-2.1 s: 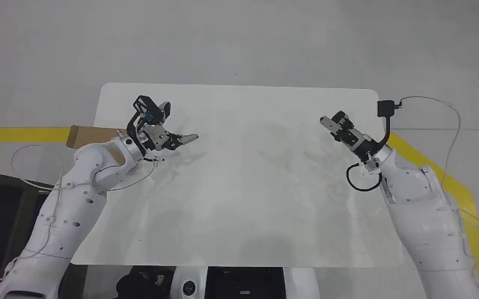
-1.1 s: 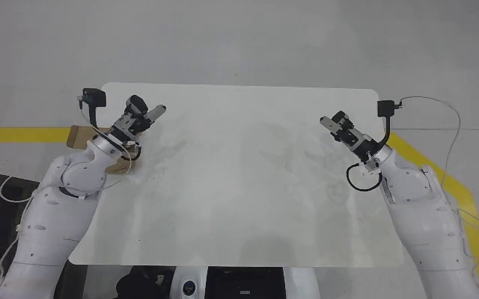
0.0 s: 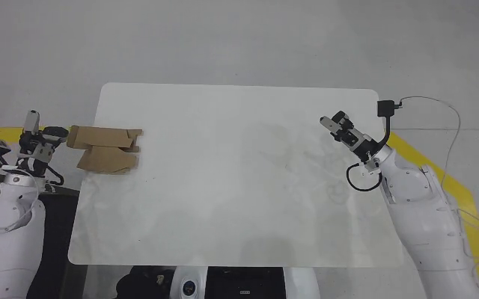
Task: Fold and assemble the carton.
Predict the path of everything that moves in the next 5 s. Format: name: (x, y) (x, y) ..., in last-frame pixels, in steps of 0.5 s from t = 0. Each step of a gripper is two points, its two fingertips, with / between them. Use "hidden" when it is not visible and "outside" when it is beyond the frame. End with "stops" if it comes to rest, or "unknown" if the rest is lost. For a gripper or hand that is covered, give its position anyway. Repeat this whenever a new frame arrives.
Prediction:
brown cardboard carton: (106, 148) (106, 148) (106, 148) (107, 148) (107, 148) (107, 148) (96, 131) (136, 126) (189, 126) (212, 166) (226, 190)
left gripper: (34, 111)/(66, 133) (38, 126)/(72, 149) (41, 134)/(75, 156) (52, 134)/(80, 157) (61, 133)/(83, 155) (71, 135)/(80, 146) (66, 120)/(69, 126) (110, 106)/(110, 110) (167, 93)/(163, 95) (215, 130)/(211, 127) (246, 151)/(242, 146)

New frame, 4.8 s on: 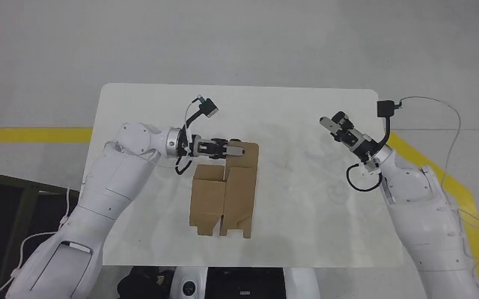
brown cardboard carton: (225, 191) (226, 188) (227, 187) (228, 187) (228, 187) (230, 187) (234, 186) (237, 186) (238, 185) (238, 184) (242, 174)
left gripper: (244, 152)/(240, 147) (249, 150)/(245, 144) (251, 149)/(247, 144) (251, 149)/(247, 144) (251, 149)/(248, 144) (254, 149)/(250, 143) (257, 148)/(254, 143) (261, 148)/(257, 142) (262, 147)/(259, 141) (262, 145)/(258, 140) (249, 129)/(247, 130)
right gripper: (321, 119)/(339, 113) (321, 119)/(339, 113) (321, 119)/(339, 113) (320, 119)/(338, 113) (320, 120)/(338, 114) (309, 128)/(325, 122) (292, 143)/(304, 135) (275, 158)/(282, 149) (265, 164)/(271, 157) (263, 164)/(268, 159) (267, 156)/(272, 153)

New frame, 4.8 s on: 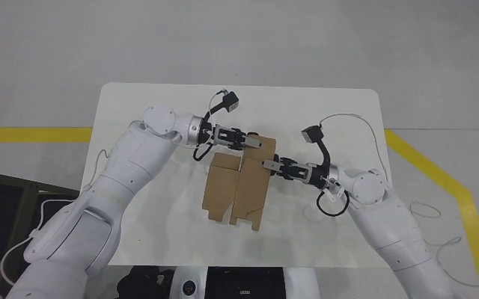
brown cardboard carton: (239, 183) (248, 161) (262, 145) (276, 131) (286, 122) (287, 121) (270, 134) (267, 164) (268, 168) (268, 172) (269, 174)
left gripper: (261, 144)/(257, 138) (231, 107)/(231, 118) (234, 103)/(234, 118) (245, 108)/(244, 124) (253, 112)/(251, 125) (255, 114)/(253, 119) (239, 123)/(237, 126) (239, 147)/(237, 149) (241, 151)/(238, 153) (243, 155)/(240, 156) (244, 156)/(241, 157)
right gripper: (263, 164)/(268, 159) (274, 146)/(278, 145) (289, 135)/(291, 137) (306, 127)/(306, 131) (316, 122)/(314, 128) (315, 121)/(312, 130) (328, 140)/(314, 148) (319, 167)/(314, 165) (310, 176)/(308, 175) (301, 185)/(303, 185) (295, 190)/(299, 193)

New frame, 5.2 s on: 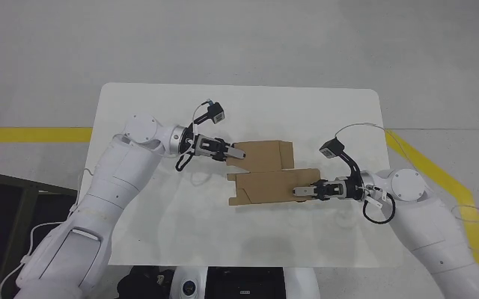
left gripper: (245, 155)/(242, 157) (245, 155)/(242, 157) (242, 150)/(239, 156) (234, 140)/(235, 152) (235, 139)/(237, 150) (243, 143)/(237, 153) (245, 146)/(238, 156) (247, 155)/(241, 162) (248, 155)/(242, 162) (244, 163)/(239, 169) (246, 163)/(241, 169)
right gripper: (293, 191)/(297, 197) (292, 192)/(297, 198) (291, 193)/(296, 198) (291, 192)/(297, 198) (291, 191)/(296, 197) (289, 191)/(295, 197) (289, 190)/(294, 197) (290, 189)/(295, 196) (302, 180)/(305, 181) (320, 161)/(316, 152) (308, 165)/(299, 155)

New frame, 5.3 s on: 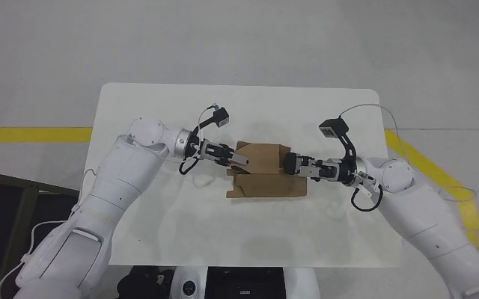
brown cardboard carton: (264, 172) (269, 176) (274, 175) (276, 174) (276, 174) (274, 175) (273, 176) (272, 175) (272, 173) (273, 171) (268, 177)
left gripper: (249, 161)/(243, 168) (254, 165)/(249, 170) (255, 166)/(249, 171) (256, 167)/(250, 172) (258, 167)/(252, 171) (257, 160)/(248, 168) (253, 154)/(253, 165) (259, 156)/(259, 166) (265, 156)/(260, 166) (256, 150)/(253, 161) (247, 147)/(245, 158)
right gripper: (296, 170)/(285, 161) (293, 168)/(284, 164) (289, 164)/(284, 166) (279, 167)/(283, 169) (275, 169)/(280, 171) (273, 171)/(278, 172) (272, 171)/(277, 173) (270, 170)/(275, 172) (270, 168)/(275, 170) (270, 167)/(275, 169) (264, 175)/(269, 176)

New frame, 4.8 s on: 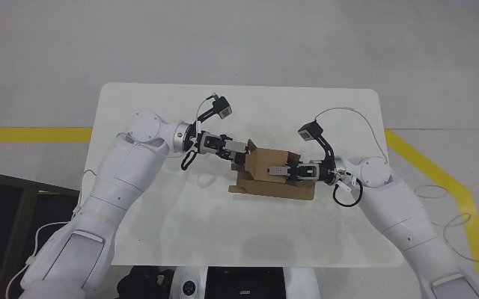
brown cardboard carton: (270, 174) (265, 181) (263, 183) (268, 174) (274, 158) (275, 147) (275, 138) (269, 137) (269, 139) (272, 144) (279, 150)
left gripper: (247, 148)/(246, 159) (248, 146)/(245, 157) (252, 149)/(247, 159) (250, 146)/(246, 157) (250, 150)/(247, 160) (251, 152)/(249, 163) (254, 152)/(251, 164) (254, 150)/(251, 161) (251, 149)/(248, 161) (245, 145)/(243, 157) (237, 139)/(237, 150)
right gripper: (267, 170)/(272, 172) (260, 179)/(265, 181) (258, 180)/(262, 182) (264, 170)/(268, 172) (270, 155)/(274, 157) (272, 141)/(275, 144) (269, 133)/(273, 137) (261, 140)/(266, 143) (259, 140)/(263, 144) (265, 145)/(269, 148) (274, 153)/(278, 155)

